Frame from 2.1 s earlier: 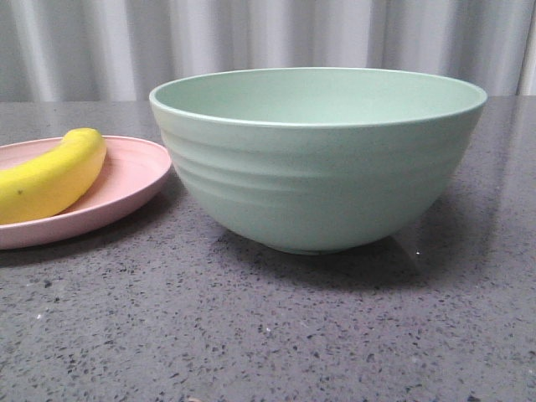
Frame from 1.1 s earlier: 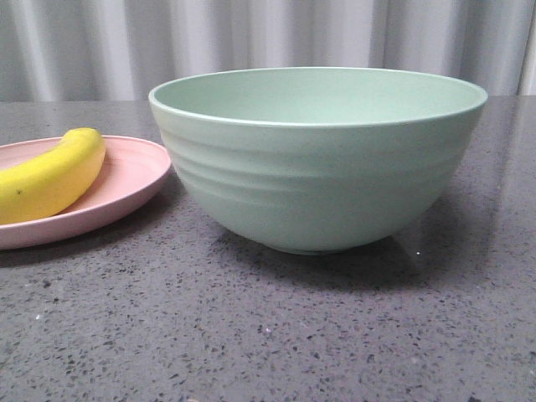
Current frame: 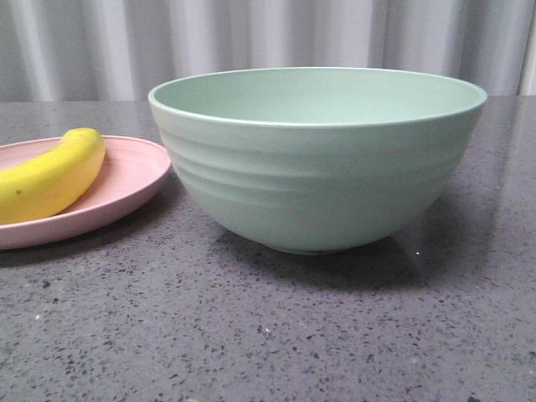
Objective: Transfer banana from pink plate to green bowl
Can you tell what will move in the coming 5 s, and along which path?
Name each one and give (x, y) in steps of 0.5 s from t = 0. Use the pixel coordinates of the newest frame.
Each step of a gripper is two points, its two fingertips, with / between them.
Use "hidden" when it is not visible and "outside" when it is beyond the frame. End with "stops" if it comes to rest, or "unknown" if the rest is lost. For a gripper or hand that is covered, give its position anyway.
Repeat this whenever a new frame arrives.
yellow banana: (40, 181) (40, 181) (40, 181) (40, 181) (40, 181) (40, 181) (40, 181) (40, 181) (40, 181) (40, 104) (80, 32)
left gripper: outside outside outside outside outside outside (28, 185)/(0, 165) (48, 210)/(6, 182) (51, 205)/(16, 180) (62, 116)/(27, 100) (137, 27)/(94, 21)

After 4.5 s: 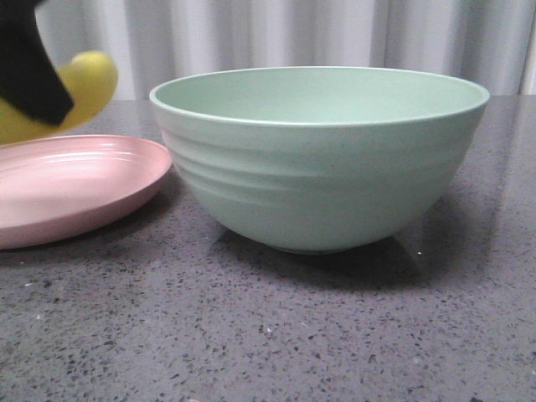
yellow banana: (40, 104) (80, 32) (159, 74) (169, 69) (175, 55) (264, 57) (317, 77) (328, 102) (318, 112) stops
left gripper: (62, 116)/(27, 100) (137, 27)/(94, 21) (239, 74)/(188, 60) (253, 69)/(201, 54) (260, 34)/(208, 20) outside outside outside outside outside outside
right gripper: outside outside (339, 39)/(505, 18) (297, 64)/(449, 45) (297, 39)/(450, 27) outside outside (293, 21)/(367, 35) outside outside outside

